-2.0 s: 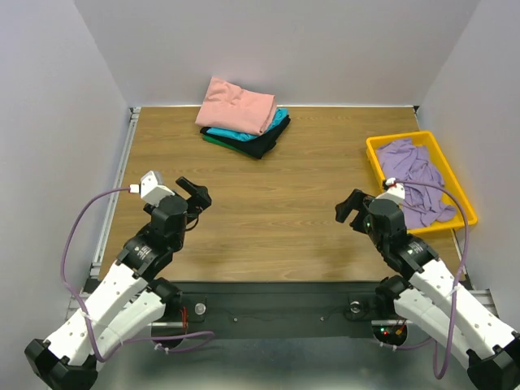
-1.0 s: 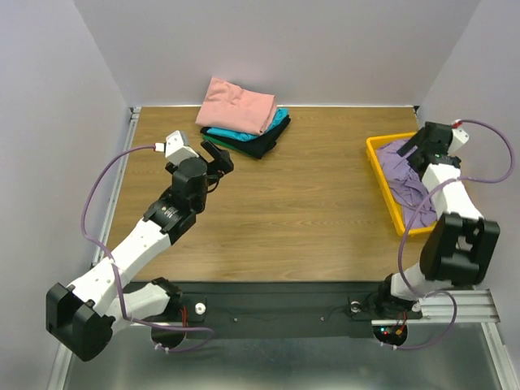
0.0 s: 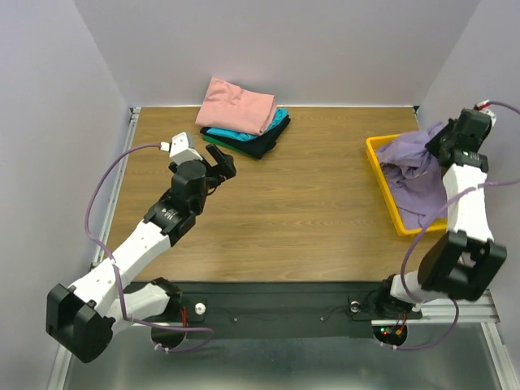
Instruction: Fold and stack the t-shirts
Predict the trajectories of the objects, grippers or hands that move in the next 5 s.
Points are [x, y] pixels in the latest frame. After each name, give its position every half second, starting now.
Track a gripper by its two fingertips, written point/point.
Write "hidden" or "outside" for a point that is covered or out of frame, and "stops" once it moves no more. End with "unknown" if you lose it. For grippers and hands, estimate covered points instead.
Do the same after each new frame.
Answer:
purple t-shirt: [419, 175] [351, 142] [236, 140] [286, 196] [313, 207] [313, 207] [309, 207] [305, 207] [303, 207] [298, 205] [304, 189]
robot's left gripper: [206, 168]/[231, 157] [201, 178]/[224, 164] [172, 205]/[191, 184] [171, 212]/[189, 191] [219, 224]/[239, 212] [248, 241]/[263, 236] [259, 233]/[259, 233] [243, 225]/[243, 225] [240, 228]/[240, 228] [235, 217]/[235, 217] [193, 158]/[193, 158]
robot's right gripper: [429, 142]/[429, 143] [318, 107]/[319, 107] [246, 96]/[247, 96] [343, 188]/[354, 190] [338, 193]/[364, 201] [333, 210]/[359, 217] [322, 218]/[348, 221] [306, 242]/[329, 237] [315, 233]/[318, 232] [323, 207]/[323, 207] [402, 142]/[402, 142]

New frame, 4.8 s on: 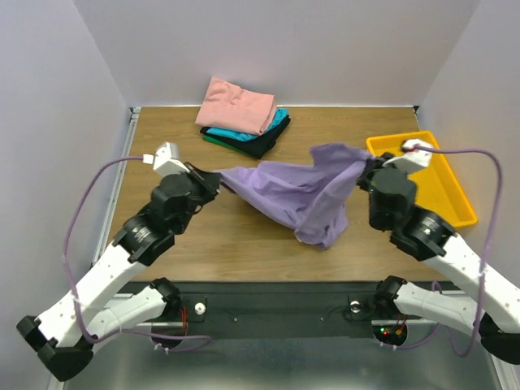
purple t-shirt: [302, 191] [307, 185] [288, 204] [283, 202] [287, 195] [287, 195] [287, 195] [287, 194] [284, 185] [271, 166] [261, 144]
robot's left gripper: [217, 174]/[217, 174] [130, 144]/[130, 144] [119, 147]/[119, 147] [167, 160]/[167, 160] [177, 155]/[177, 155] [179, 171]/[179, 171] [178, 173]/[178, 173] [178, 173]/[178, 173] [176, 173]/[176, 173] [171, 153]/[171, 153] [126, 118]/[126, 118]
robot's right gripper: [371, 158]/[371, 158] [454, 114]/[454, 114] [410, 82]/[410, 82] [362, 110]/[362, 110] [324, 123]/[351, 124] [245, 263]/[267, 244] [261, 289]/[278, 272] [276, 277]/[278, 275] [292, 235]/[292, 235] [354, 140]/[354, 140] [398, 78]/[398, 78]

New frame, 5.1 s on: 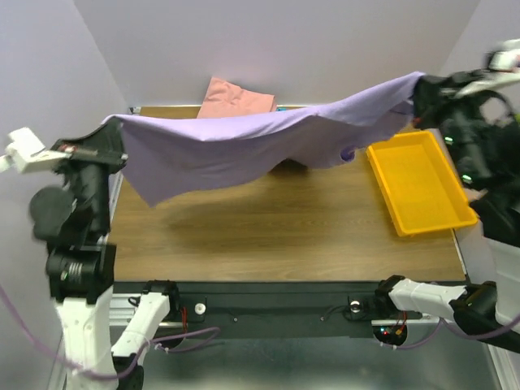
purple t-shirt: [262, 140] [274, 202] [263, 240] [259, 233] [261, 228] [260, 226] [260, 227] [260, 229] [259, 236] [258, 242] [258, 242]
robot's left gripper: [117, 117]/[117, 117] [63, 135]/[63, 135] [142, 115]/[142, 115] [183, 158]/[183, 158] [179, 144]/[179, 144] [176, 149]/[176, 149] [174, 152]/[174, 152] [173, 157]/[173, 157] [169, 174]/[169, 174] [157, 176]/[157, 176] [154, 189]/[158, 185]
robot's right gripper: [411, 71]/[411, 71] outside [365, 79]/[365, 79] [331, 134]/[331, 134] [325, 123]/[325, 123] [314, 122]/[314, 122] [318, 139]/[318, 139] [325, 166]/[325, 166] [331, 195]/[331, 195] [332, 208]/[332, 208] [322, 238]/[323, 238]

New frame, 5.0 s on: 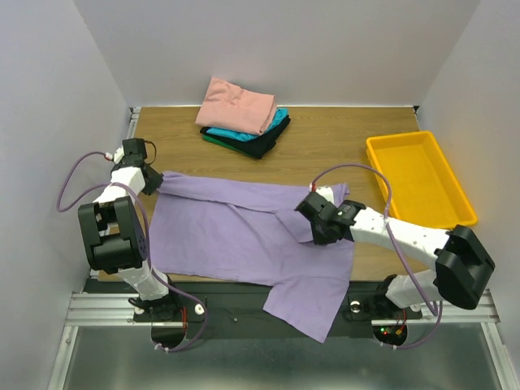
purple t-shirt: [258, 242] [258, 242] [258, 242] [258, 242] [258, 242] [258, 242] [258, 242] [258, 242] [260, 242] [262, 239] [266, 227]
robot's left gripper: [154, 190]/[158, 185] [140, 190]/[158, 169] [145, 189]/[162, 167] [145, 189]/[162, 167] [147, 189]/[163, 167] [147, 188]/[163, 167] [147, 188]/[164, 167] [148, 189]/[165, 168] [167, 182]/[184, 164] [178, 183]/[195, 167] [179, 182]/[195, 165]
robot's right gripper: [322, 238]/[323, 238] [306, 239]/[325, 234] [291, 240]/[300, 236] [295, 235]/[297, 234] [295, 234]/[301, 231] [296, 228]/[296, 228] [287, 233]/[287, 233] [276, 236]/[300, 227] [313, 187]/[339, 192] [317, 192]/[341, 198] [322, 169]/[344, 177]

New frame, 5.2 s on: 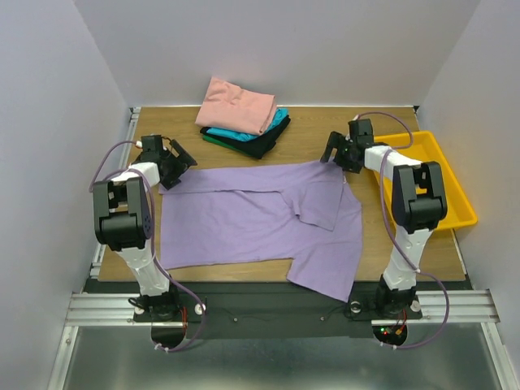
purple t-shirt: [268, 222] [274, 213] stops
robot's left gripper: [180, 180]/[196, 163] [183, 174]/[198, 157] [168, 163]/[186, 145] [173, 204]/[190, 183] [177, 212]/[195, 193] [178, 213]/[196, 193] [178, 216]/[196, 196] [178, 218]/[197, 199] [178, 225]/[196, 205] stops
robot's right gripper: [323, 160]/[345, 168] [324, 150]/[346, 157] [316, 162]/[340, 165] [276, 209]/[300, 207] [282, 197]/[301, 197] [296, 199]/[296, 199] [292, 196]/[292, 196] [281, 202]/[297, 207] [326, 203]/[338, 209] [329, 215]/[334, 217] [332, 213]/[332, 213]

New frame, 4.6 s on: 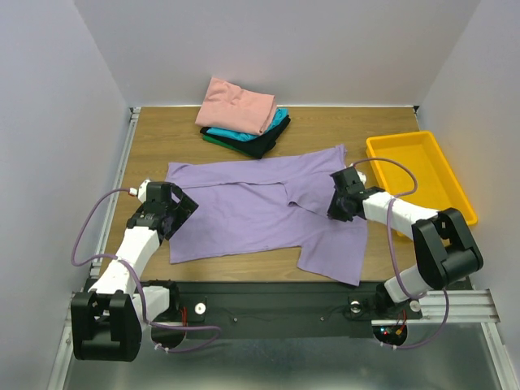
purple t-shirt: [274, 213] [274, 213] [274, 214] [275, 215] [275, 215] [277, 209] [279, 202] stops
robot's left gripper: [177, 226]/[195, 206] [177, 226]/[195, 206] [177, 226]/[195, 206] [177, 219]/[195, 199] [187, 179]/[205, 162] [195, 168]/[213, 153] [192, 172]/[211, 156] [180, 238]/[198, 217] [180, 252]/[195, 229] [186, 240]/[186, 240] [180, 237]/[180, 237]
robot's right gripper: [331, 215]/[333, 216] [333, 211]/[333, 211] [343, 216]/[343, 216] [332, 203]/[358, 211] [311, 168]/[336, 175] [315, 164]/[337, 172] [317, 162]/[340, 169] [337, 191]/[361, 202] [340, 193]/[364, 204] [343, 191]/[367, 203] [320, 221]/[347, 226]

